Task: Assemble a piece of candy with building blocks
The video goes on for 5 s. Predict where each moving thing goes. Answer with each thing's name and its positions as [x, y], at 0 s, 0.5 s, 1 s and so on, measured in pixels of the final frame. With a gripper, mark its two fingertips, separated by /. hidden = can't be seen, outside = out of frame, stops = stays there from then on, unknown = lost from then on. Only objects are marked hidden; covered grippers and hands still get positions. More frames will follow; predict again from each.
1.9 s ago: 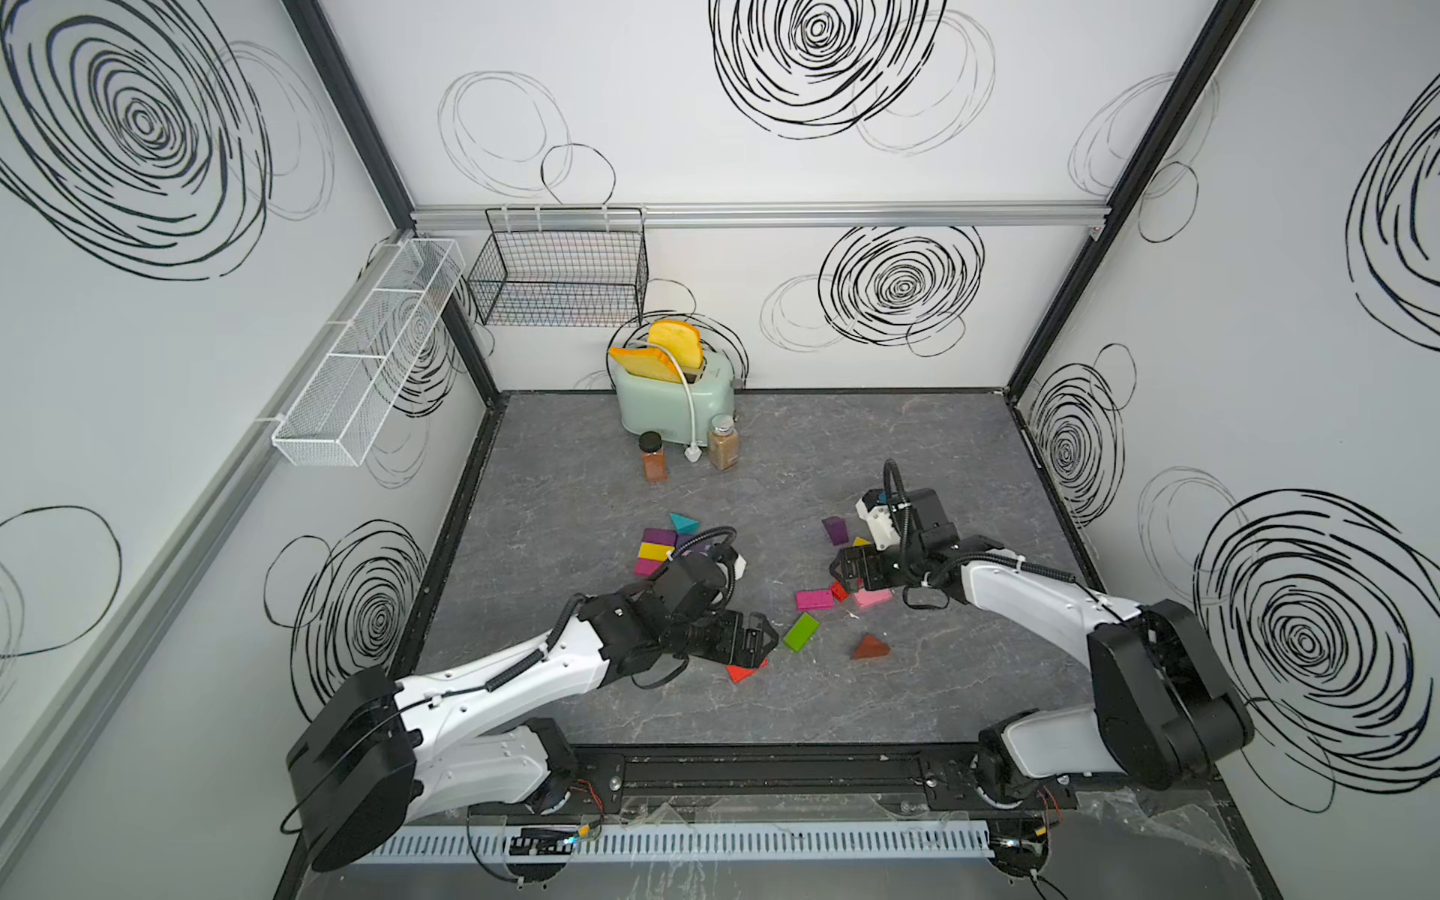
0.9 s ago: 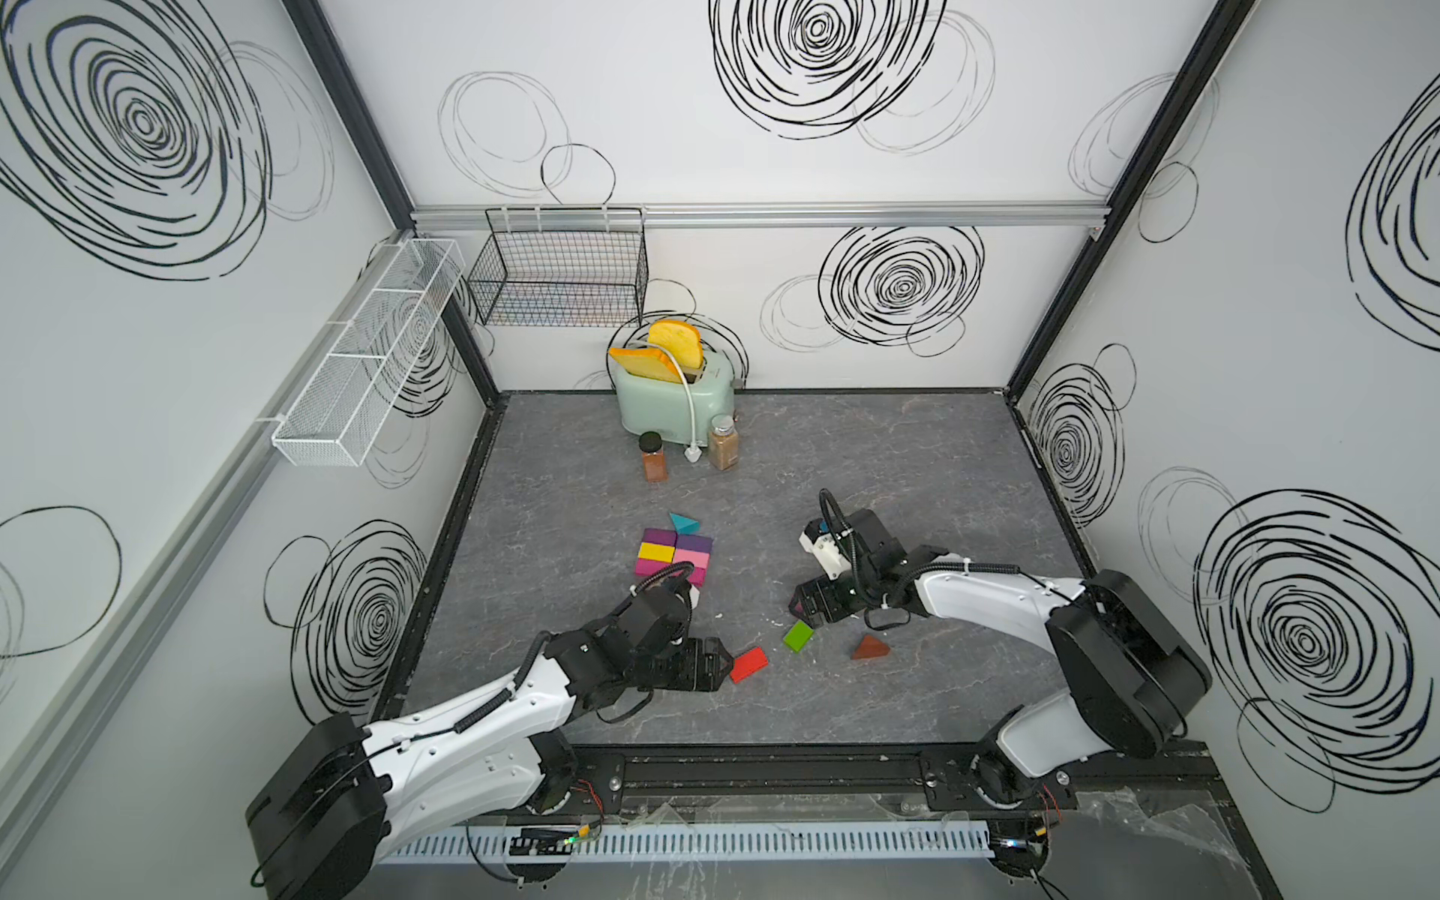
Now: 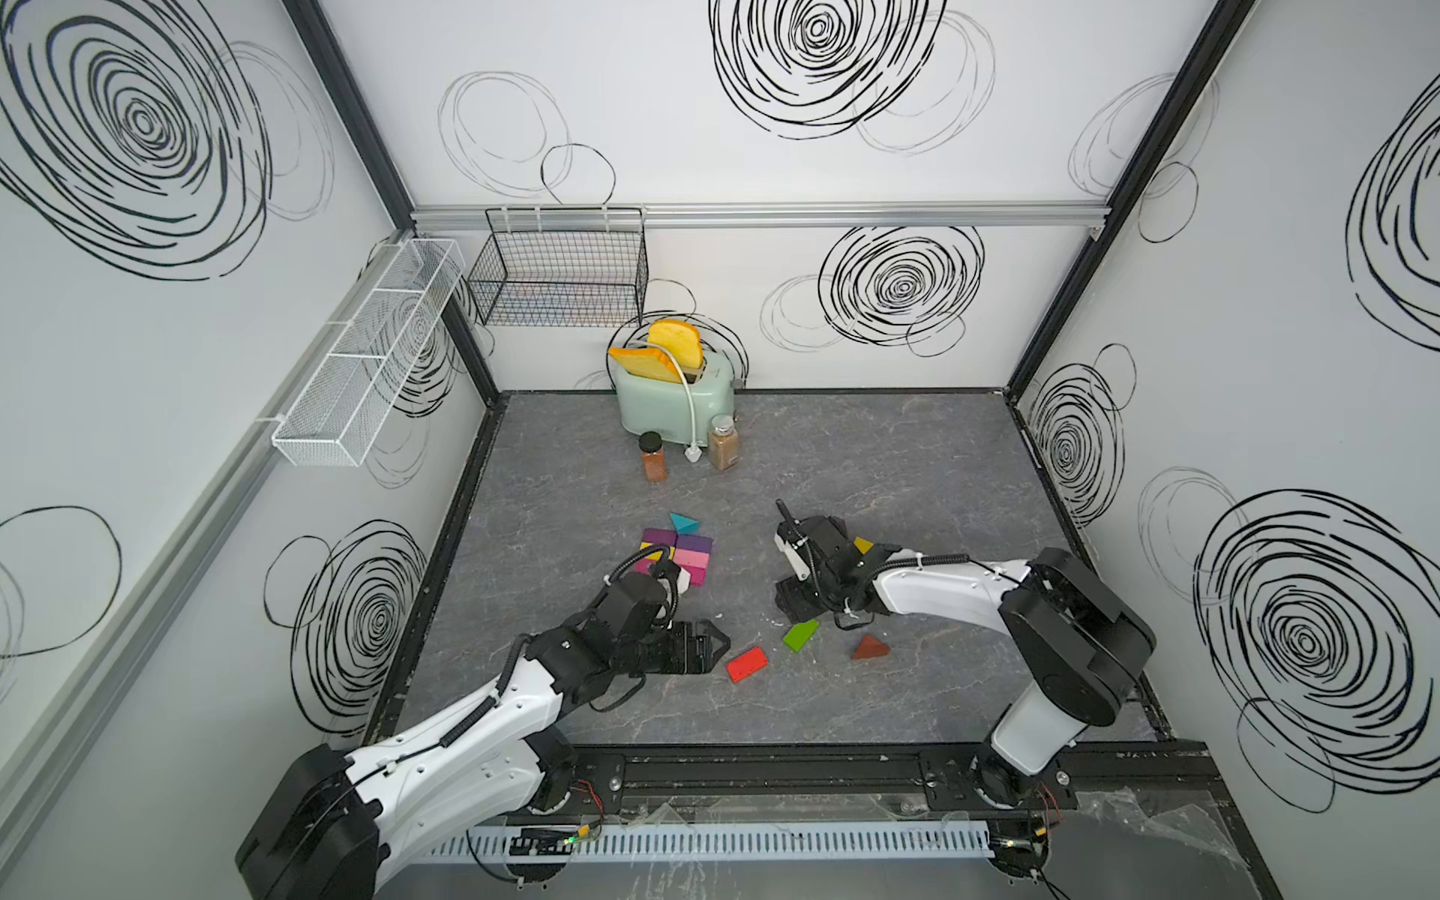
green rectangular block: [801, 632] [801, 632] [801, 632] [801, 632] hidden hidden hidden hidden hidden hidden [772, 576]
left gripper: [724, 657]/[729, 639] [727, 655]/[731, 639] [733, 681]/[739, 664] [734, 686]/[738, 668] [720, 657]/[724, 641] [720, 650]/[722, 637] [720, 643]/[722, 630] [724, 637]/[727, 625] [724, 637]/[727, 625] [724, 635]/[727, 625] [711, 641]/[711, 630]
right gripper: [776, 601]/[788, 619] [752, 560]/[763, 580] [768, 568]/[780, 589] [783, 594]/[799, 617] [778, 637]/[799, 661] [781, 630]/[801, 652] [763, 605]/[778, 623] [752, 580]/[763, 598] [749, 583]/[760, 601] [735, 617]/[748, 638] [722, 682]/[738, 709]

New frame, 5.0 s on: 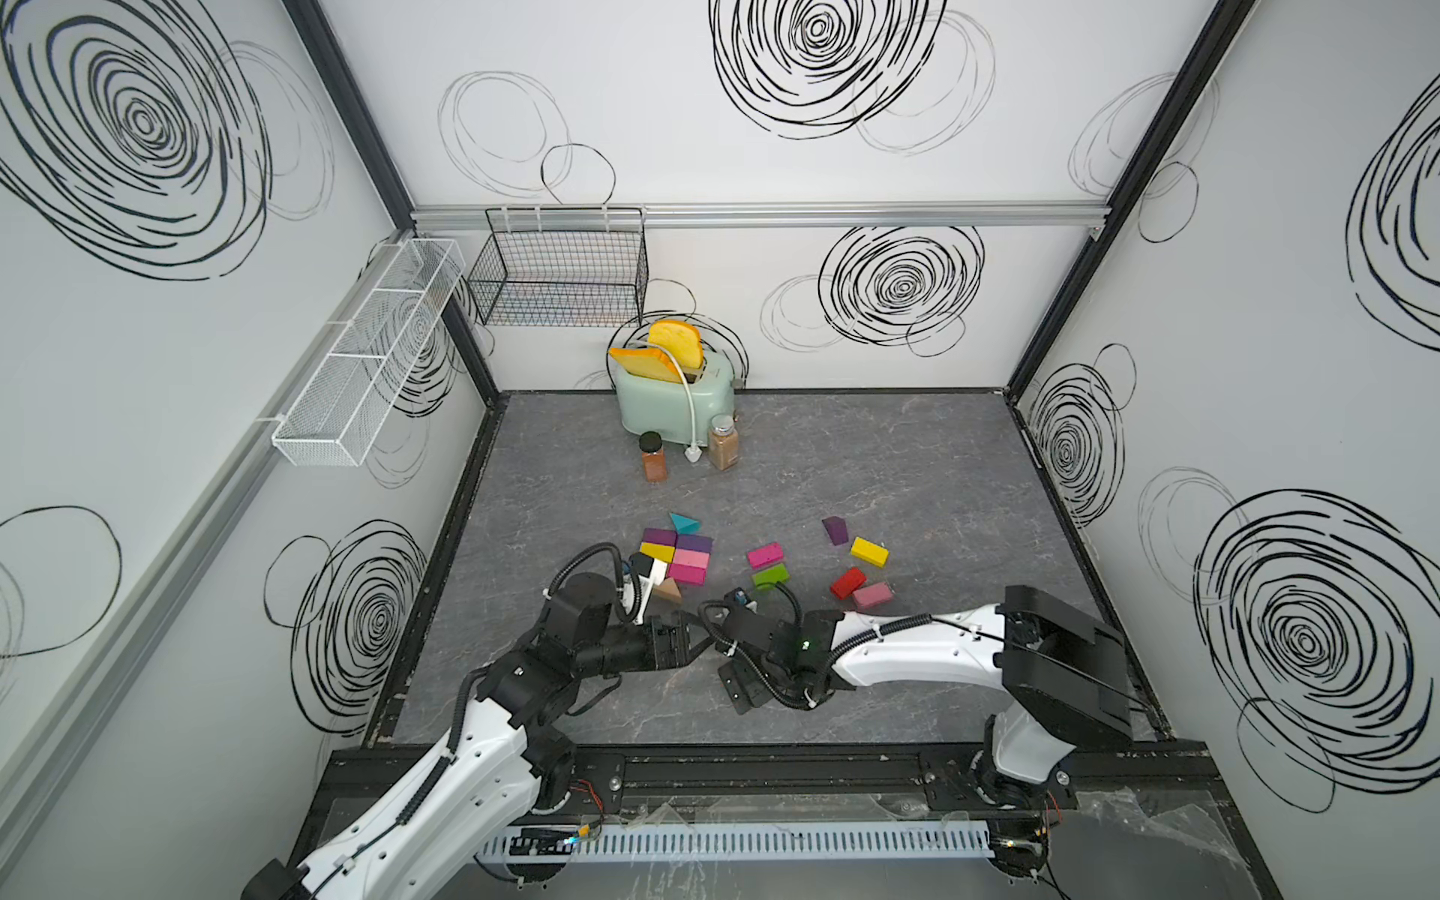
left gripper: [711, 641]/[711, 630] [706, 641]/[706, 630] [698, 635]/[698, 624] [698, 629]/[698, 618] [699, 624]/[699, 613] [700, 619]/[700, 607] [728, 630]/[730, 619] [735, 630]/[738, 619] [736, 628]/[738, 617] [752, 608]/[754, 594] [752, 607]/[754, 594]
right gripper: [722, 682]/[738, 709] [727, 673]/[742, 697] [731, 669]/[745, 691] [741, 643]/[755, 666] [752, 615]/[766, 639] [763, 587]/[776, 612] [818, 578]/[831, 603] [824, 585]/[840, 608] [826, 587]/[839, 608] [808, 556]/[819, 574] [798, 546]/[810, 566]

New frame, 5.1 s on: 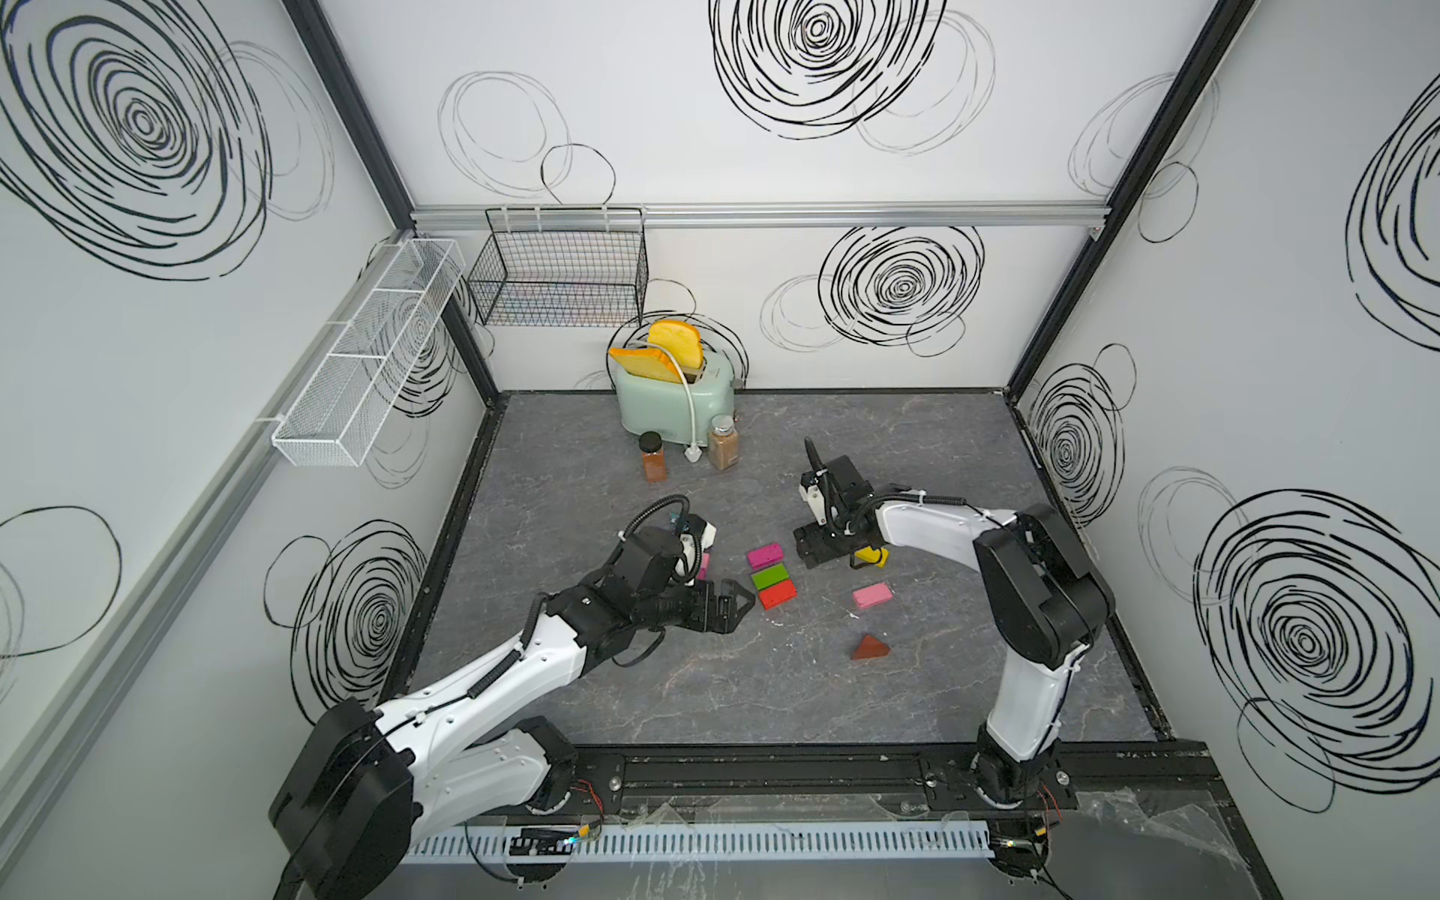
right gripper: [796, 544]/[808, 565] [844, 542]/[855, 562] [848, 549]/[862, 571] [837, 556]/[853, 576] [837, 557]/[853, 579] [842, 547]/[855, 565] [840, 536]/[852, 554] [850, 528]/[861, 548] [873, 526]/[884, 542] [873, 533]/[884, 549] [853, 544]/[864, 560]

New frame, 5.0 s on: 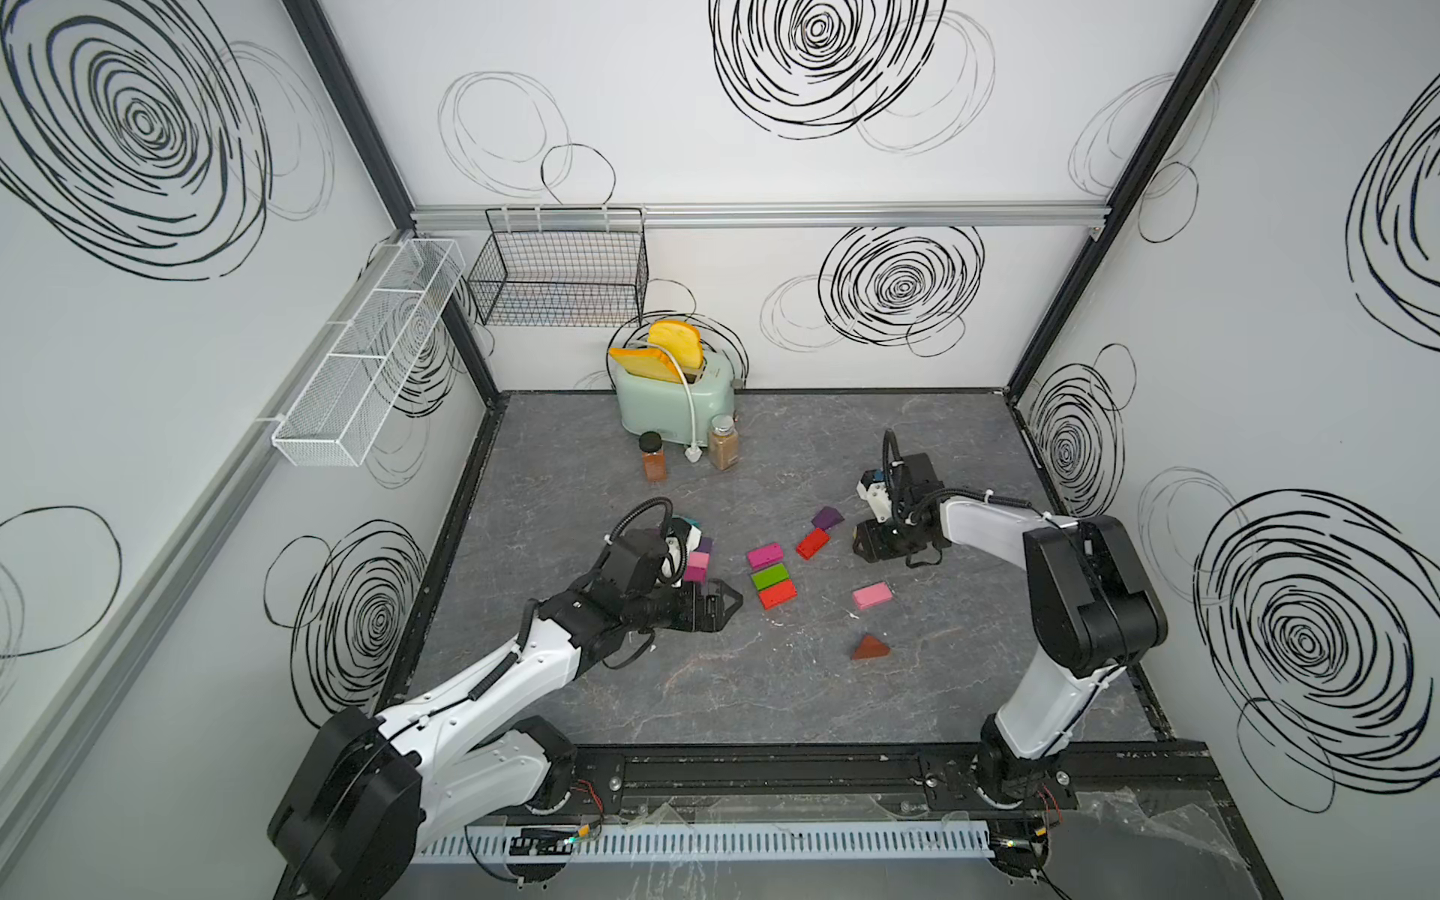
yellow rectangular block: hidden [862, 538] [853, 553] [855, 558] [848, 565] [838, 566] [827, 568] [821, 568] stops
right gripper: [853, 544]/[864, 560] [855, 548]/[868, 562] [850, 562]/[862, 574] [853, 558]/[864, 571] [853, 562]/[864, 576] [840, 569]/[851, 583] [827, 576]/[838, 590] [818, 580]/[829, 594] [814, 579]/[827, 593] stops

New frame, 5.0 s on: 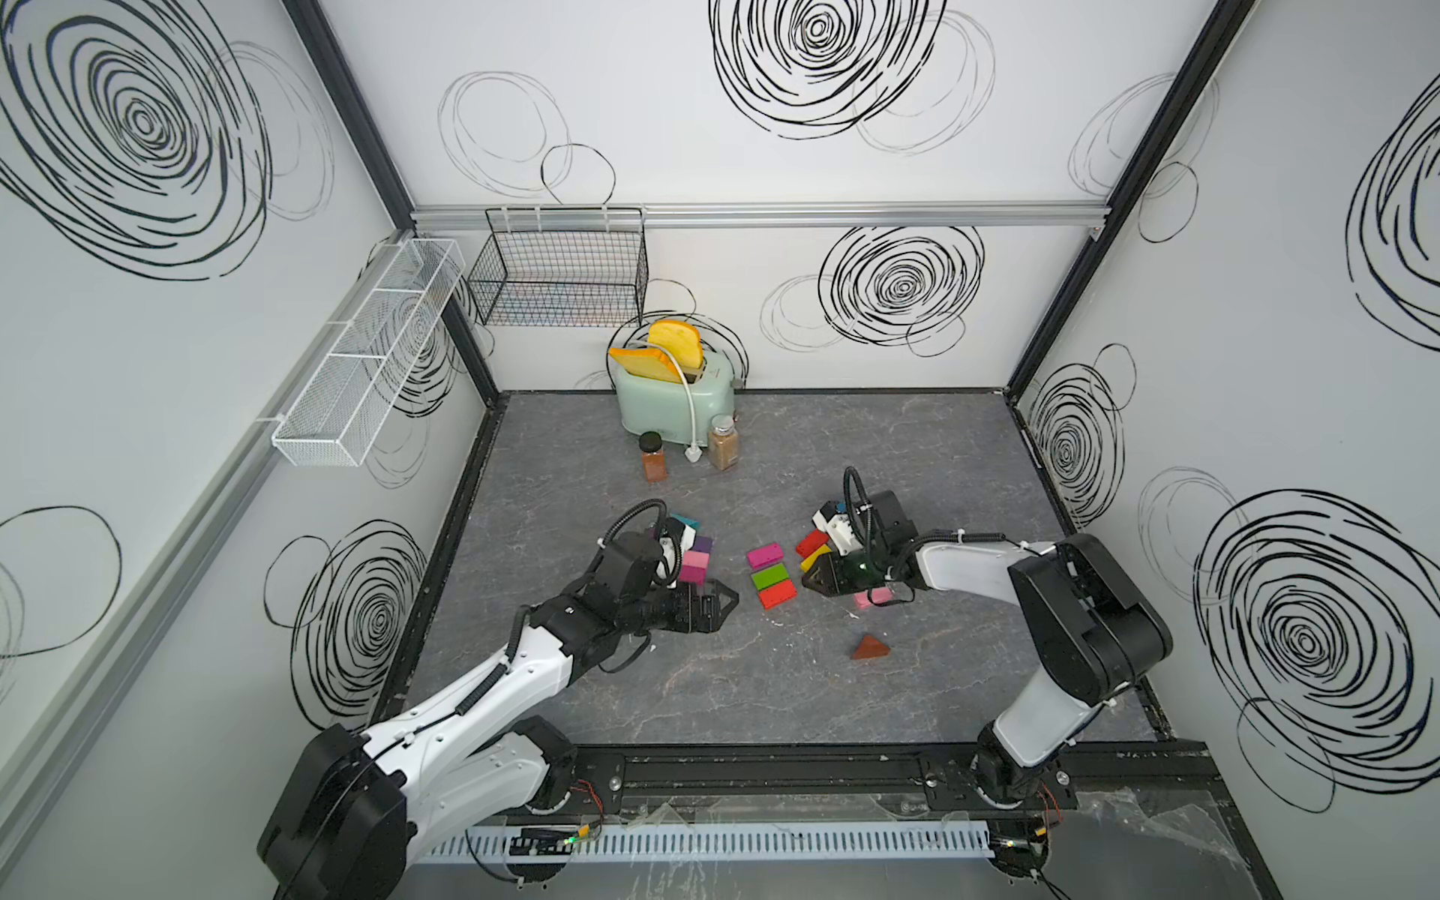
light pink rectangular block: [873, 596] [873, 596] [873, 596] [873, 596] hidden hidden hidden hidden [819, 571] stops
left gripper: [736, 605]/[738, 594] [736, 605]/[738, 594] [738, 610]/[740, 598] [742, 617]/[745, 605] [742, 616]/[744, 604] [740, 614]/[742, 603] [736, 612]/[738, 601] [740, 610]/[742, 599] [751, 608]/[750, 588] [743, 582]/[743, 562] [726, 571]/[724, 552]
right gripper: [803, 578]/[817, 592] [803, 578]/[817, 592] [837, 574]/[848, 596] [846, 585]/[855, 607] [838, 587]/[849, 606] [824, 583]/[835, 603] [806, 574]/[817, 592] [796, 576]/[809, 596] [825, 535]/[842, 558] [832, 540]/[852, 569] [822, 537]/[840, 565]

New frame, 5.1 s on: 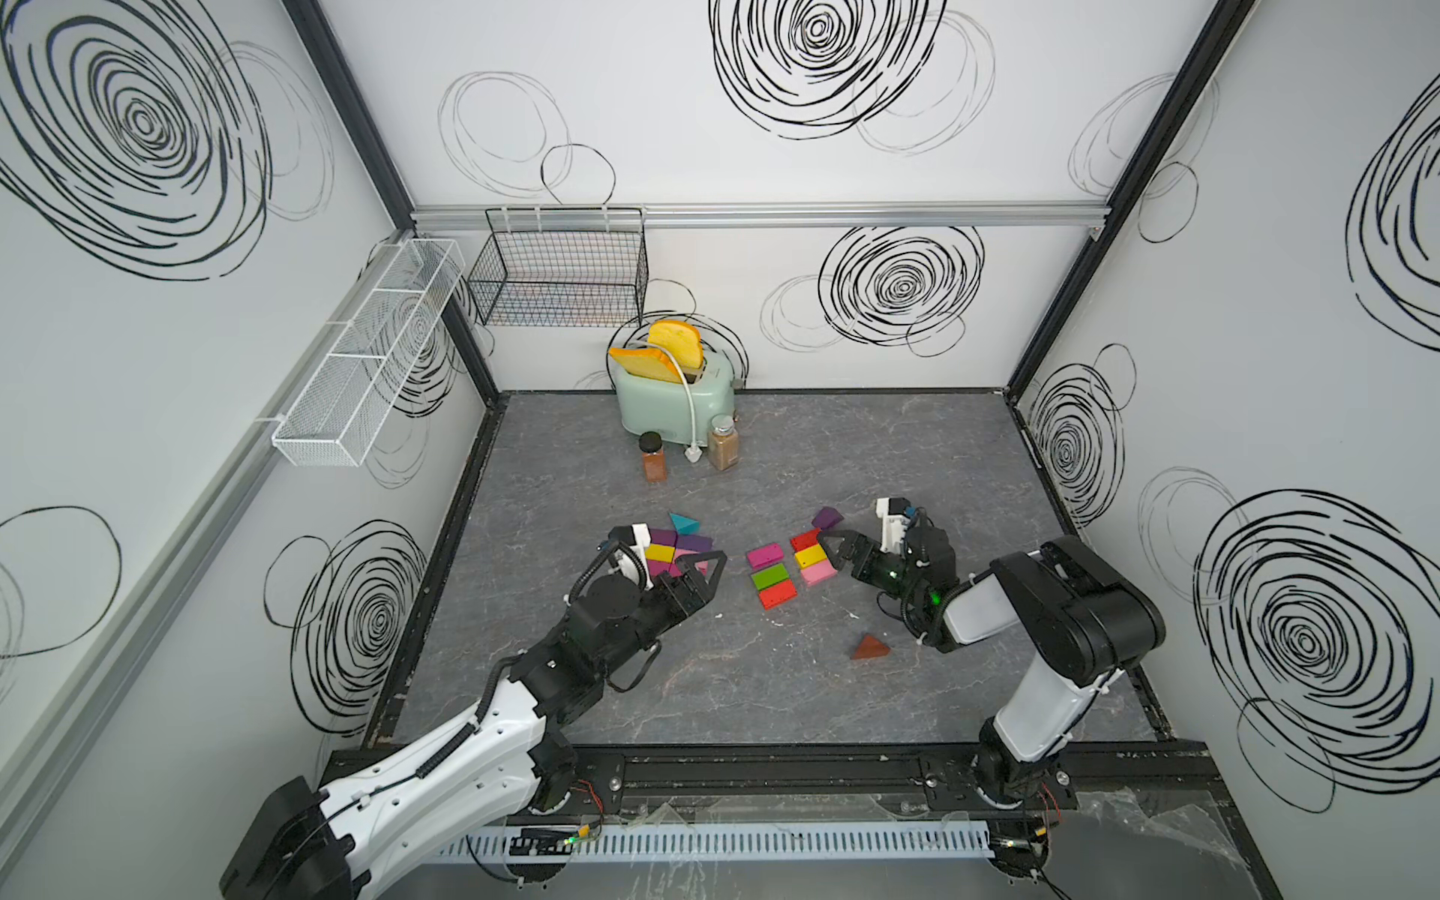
left gripper: [722, 569]/[720, 551] [704, 569]/[704, 549] [704, 567]/[704, 549] [702, 566]/[701, 547] [700, 565]/[699, 545] [700, 565]/[698, 547] [700, 568]/[698, 551] [700, 571]/[698, 556] [702, 585]/[700, 569] [693, 583]/[691, 569] [688, 580]/[686, 567]
right gripper: [819, 535]/[837, 562] [805, 514]/[821, 543] [796, 509]/[812, 538] [794, 511]/[810, 540] [793, 512]/[808, 542] [792, 514]/[808, 543] [795, 521]/[810, 549] [799, 529]/[812, 556] [785, 598]/[803, 628] [754, 612]/[772, 639] [740, 603]/[758, 630]

